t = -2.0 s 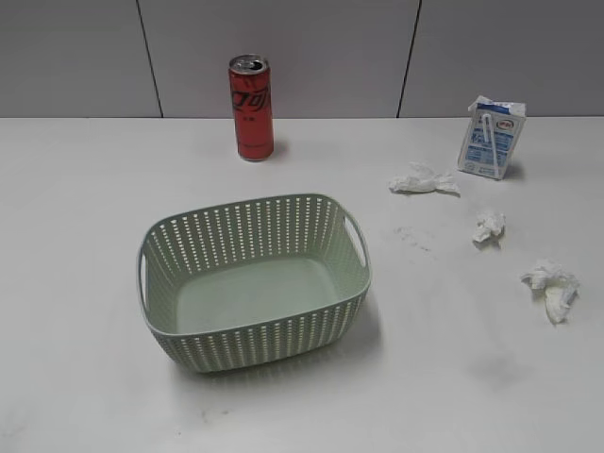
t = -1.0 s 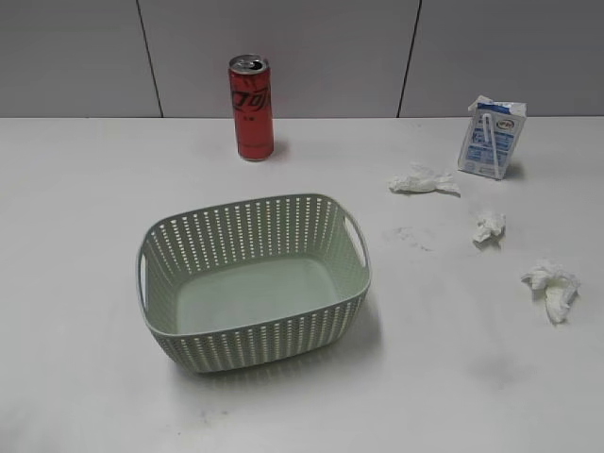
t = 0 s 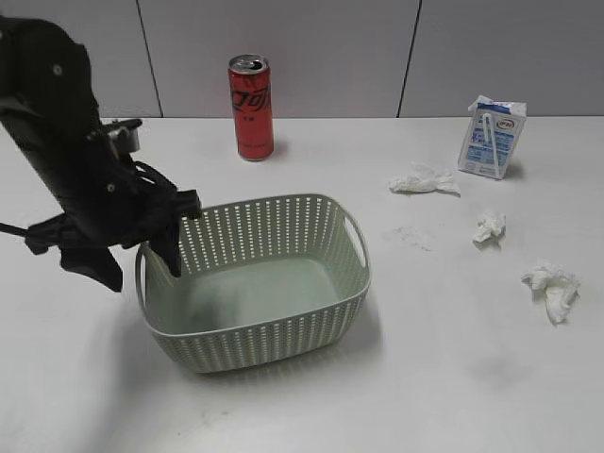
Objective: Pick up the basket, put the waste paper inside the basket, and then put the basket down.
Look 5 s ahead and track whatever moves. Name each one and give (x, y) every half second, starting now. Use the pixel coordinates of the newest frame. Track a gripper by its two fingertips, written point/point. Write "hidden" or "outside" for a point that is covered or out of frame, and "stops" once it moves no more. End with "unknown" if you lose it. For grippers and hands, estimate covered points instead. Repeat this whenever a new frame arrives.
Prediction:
green perforated basket: (254, 281) (250, 280) (246, 279) (242, 278) (238, 277) (234, 276) (230, 274) (226, 273) (222, 272) (218, 271) (214, 270)
robot's left gripper: (133, 285)/(185, 278) (163, 300)/(176, 298) (154, 288)/(154, 288) (112, 263)/(113, 263) (115, 257)/(115, 257) (114, 257)/(115, 257) (114, 257)/(115, 257) (114, 257)/(115, 257) (110, 262)/(110, 262) stops
robot's right gripper: outside outside outside outside outside outside (499, 269)/(549, 274) (485, 284)/(532, 290) (538, 155)/(591, 153) outside outside

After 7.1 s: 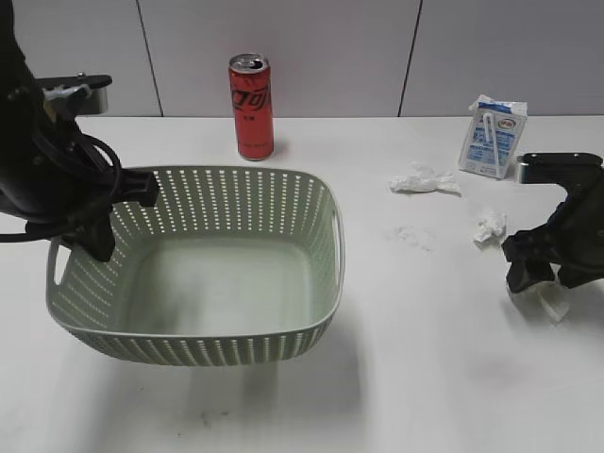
large crumpled white tissue: (552, 289) (546, 284) (493, 190) (367, 235) (242, 280) (253, 306) stops
small crumpled white tissue: (490, 226) (490, 226) (490, 226) (490, 226) (490, 226) (490, 226) (490, 226) (490, 226) (491, 226) (490, 223) (449, 154)
robot's right gripper: (516, 286)/(562, 285) (528, 294)/(543, 293) (468, 193)/(469, 193) (241, 115)/(242, 114) (211, 234)/(253, 216) (251, 179)/(313, 152) (484, 100)/(551, 86) (495, 164)/(549, 168) (469, 234)/(517, 237) (485, 238)/(502, 239) (480, 205)/(480, 205)

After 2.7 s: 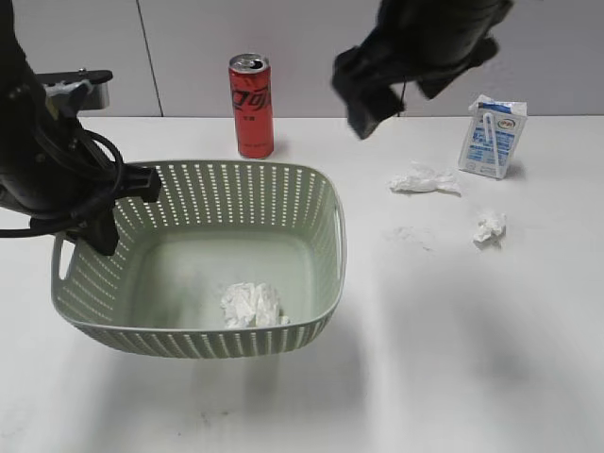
green perforated basket: (201, 259) (200, 259) (202, 256) (203, 255) (203, 255) (201, 257) (196, 267) (194, 269) (194, 269) (196, 268) (198, 265)
small crumpled white tissue: (490, 226) (490, 226) (490, 226) (493, 226) (486, 219) (410, 84) (249, 106) (249, 218) (268, 280) (269, 279) (271, 276)
robot's right gripper: (366, 126)/(429, 95) (519, 107)/(581, 109) (478, 205)/(529, 209) (472, 237)/(514, 240) (492, 238)/(492, 238) (437, 120)/(437, 120) (259, 125)/(259, 125) (214, 216)/(271, 189) (323, 102)/(380, 87) (394, 136)/(439, 147) (402, 172)/(445, 175)

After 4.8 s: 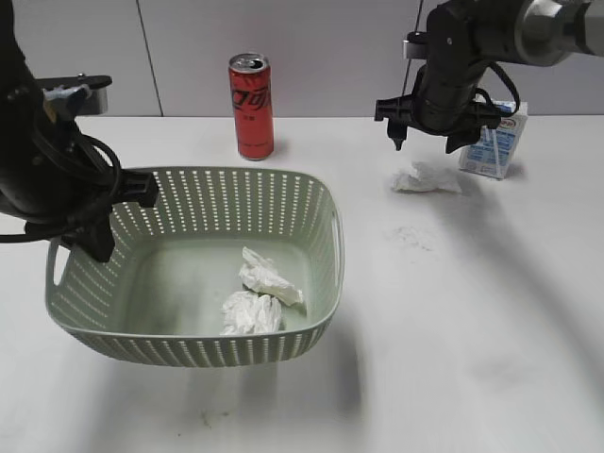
green perforated basket: (197, 266) (198, 264) (200, 261) (201, 259) (200, 262) (199, 268) (198, 269) (199, 271) (201, 277) (204, 283) (209, 284)
large crumpled white tissue: (252, 314) (253, 312) (254, 309) (256, 307) (256, 311) (255, 315) (253, 315) (253, 318) (254, 323) (254, 329) (257, 328)
small crumpled white tissue: (270, 277) (271, 275) (272, 272) (274, 270) (273, 273) (273, 278) (273, 280) (274, 283) (274, 289) (274, 295) (276, 296)
elongated crumpled white tissue: (425, 181) (427, 158) (430, 135) (432, 112) (312, 123) (206, 256) (167, 301) (166, 302) (168, 308) (170, 313) (176, 312)
robot's left gripper: (113, 258)/(113, 258) (118, 252)/(119, 252) (119, 251)/(119, 251) (118, 252)/(119, 252) (118, 254)/(119, 254) (114, 262)/(115, 262) (114, 262)/(115, 262) (114, 262)/(114, 262) (113, 263)/(114, 263) (112, 268)/(113, 268) (128, 273)/(128, 273)
robot's right gripper: (401, 146)/(444, 150) (398, 186)/(440, 187) (418, 193)/(420, 193) (431, 125)/(431, 125) (307, 87)/(308, 87) (200, 236)/(228, 223) (210, 225)/(278, 196) (484, 107)/(543, 96) (567, 117)/outside outside outside

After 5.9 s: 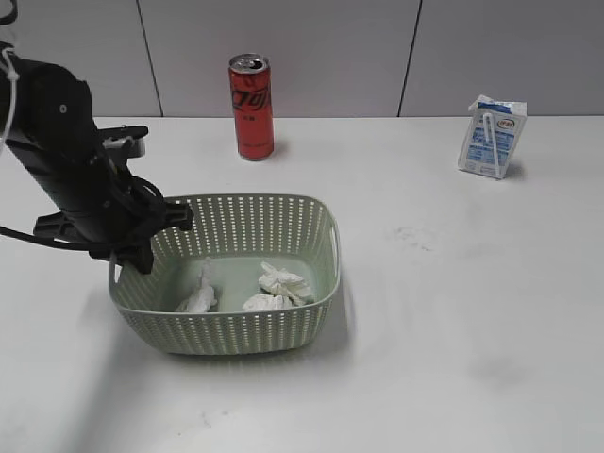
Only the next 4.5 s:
green perforated basket: (226, 273) (246, 270) stops
large crumpled white tissue: (267, 308) (283, 303) stops
small crumpled white tissue: (285, 283) (301, 281) stops
elongated crumpled white tissue: (199, 293) (216, 288) stops
robot's left gripper: (156, 272)/(157, 272) (129, 264)/(185, 265) (53, 189)/(119, 189) outside outside outside stops

